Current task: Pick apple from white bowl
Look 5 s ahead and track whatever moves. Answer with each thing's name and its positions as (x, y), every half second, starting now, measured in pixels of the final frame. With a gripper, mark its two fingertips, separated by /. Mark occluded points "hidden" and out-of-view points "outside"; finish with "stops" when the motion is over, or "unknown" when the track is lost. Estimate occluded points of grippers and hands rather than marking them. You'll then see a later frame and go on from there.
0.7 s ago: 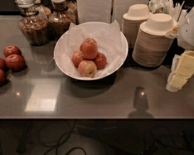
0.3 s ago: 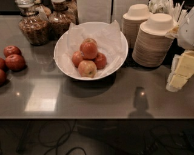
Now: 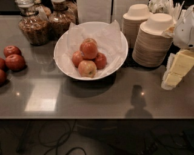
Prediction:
robot gripper: (166, 87)/(162, 35) (153, 84)/(150, 35) (139, 80)/(140, 34) (126, 76)/(130, 32) (118, 73)/(120, 29) (109, 69)/(111, 26) (101, 69)/(105, 29) (93, 69)/(100, 33) (86, 70)/(92, 36) (83, 67)/(90, 36) (82, 59)/(89, 38)

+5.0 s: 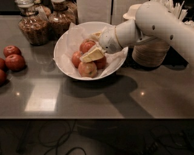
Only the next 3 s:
red apple with sticker: (88, 50) (88, 50) (91, 49) (95, 46) (99, 43) (100, 34) (89, 27)
robot gripper: (82, 59)/(89, 38) (82, 58)/(85, 42) (84, 56)/(87, 41) (88, 53)/(91, 38) (92, 50)/(95, 35) (95, 42)/(97, 25) (84, 38)/(82, 20)

